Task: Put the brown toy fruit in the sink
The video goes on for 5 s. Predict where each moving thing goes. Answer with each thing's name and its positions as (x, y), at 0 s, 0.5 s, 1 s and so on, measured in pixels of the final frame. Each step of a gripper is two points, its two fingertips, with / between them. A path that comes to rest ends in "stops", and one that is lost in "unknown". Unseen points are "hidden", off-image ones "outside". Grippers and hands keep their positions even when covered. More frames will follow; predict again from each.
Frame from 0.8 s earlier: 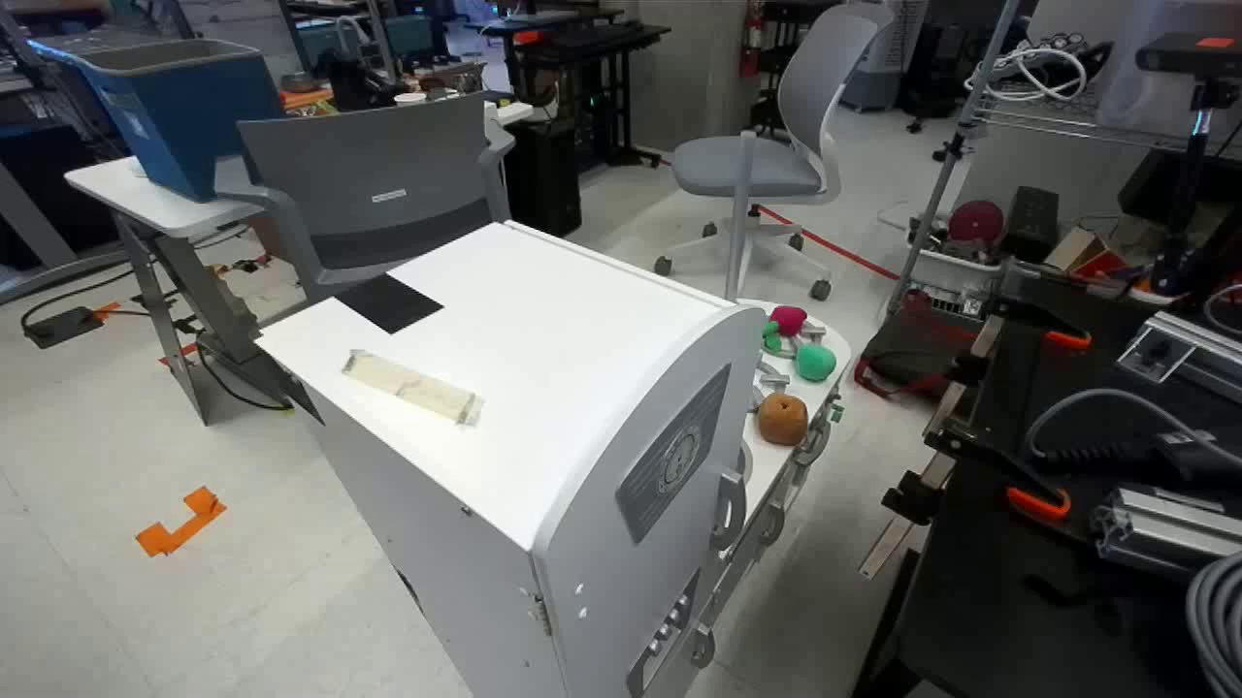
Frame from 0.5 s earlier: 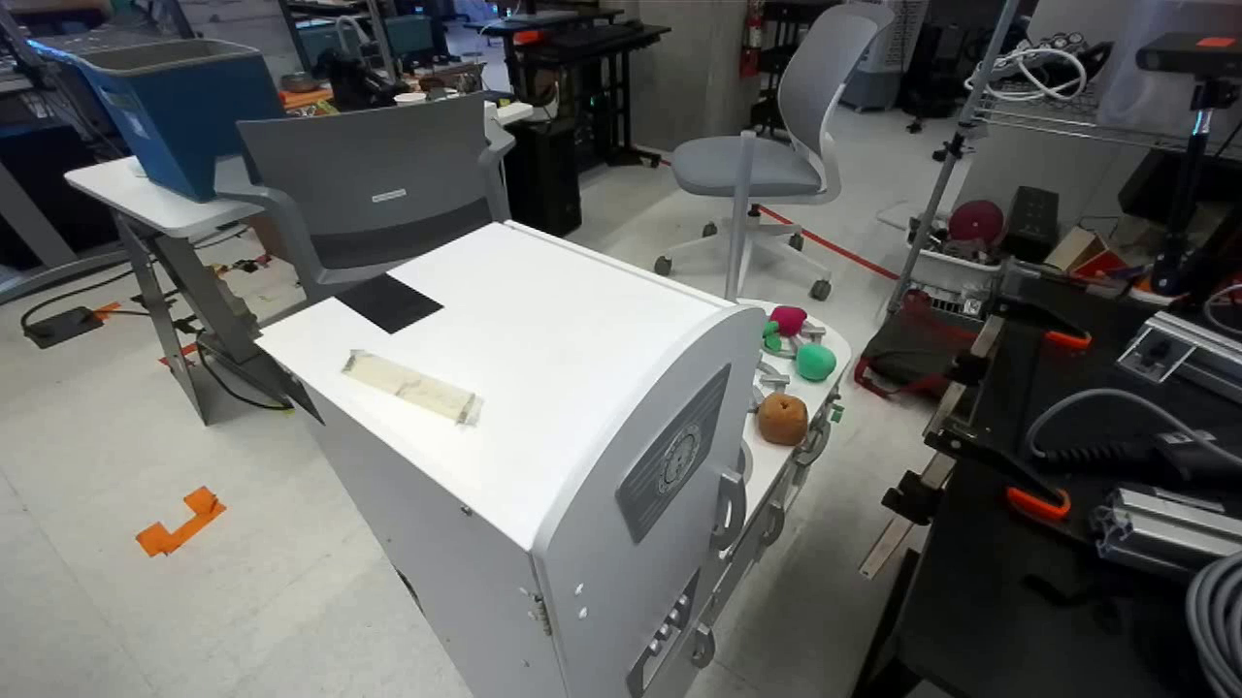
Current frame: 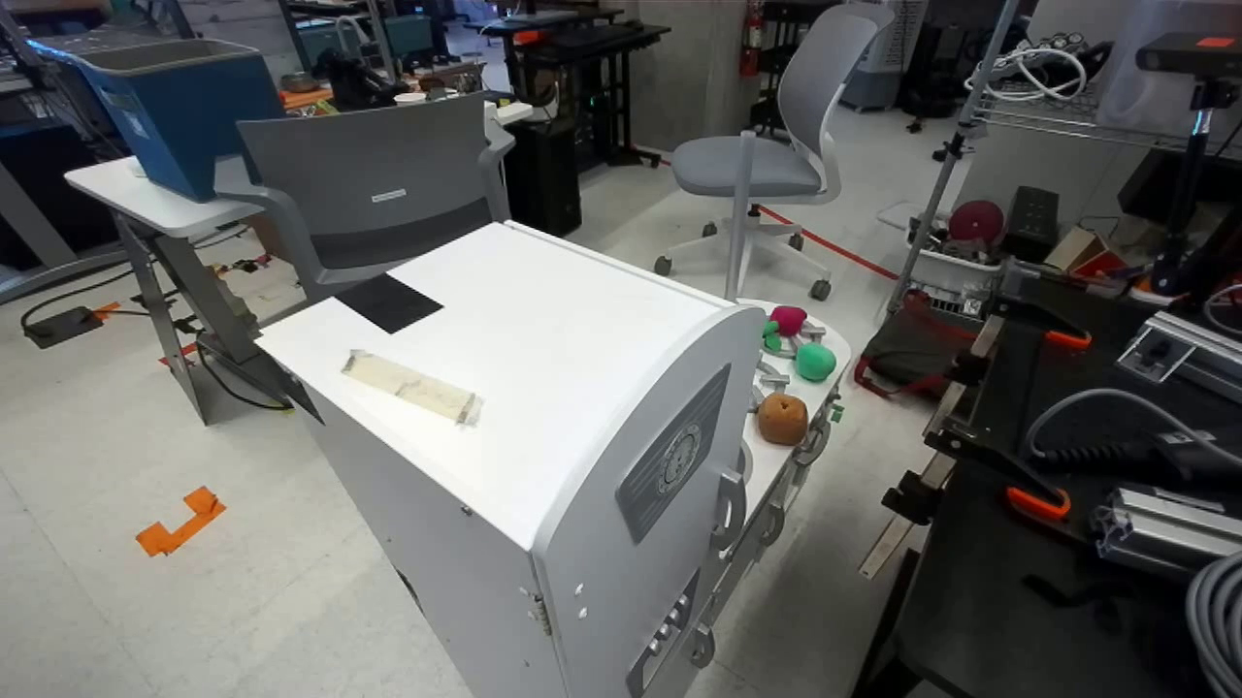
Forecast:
brown toy fruit: (782, 419) (782, 419) (782, 419) (782, 419) (782, 419) (782, 419) (782, 419) (778, 422) (757, 417) hidden hidden
gripper: outside (1031, 32)/(1033, 64) (895, 178)/(886, 214) (837, 275)/(826, 311) (802, 329)/(793, 367) (789, 363)/(784, 403) (788, 391)/(785, 430) (782, 408)/(782, 428) (751, 405)/(754, 417) (714, 403)/(722, 414) (705, 413)/(721, 428)

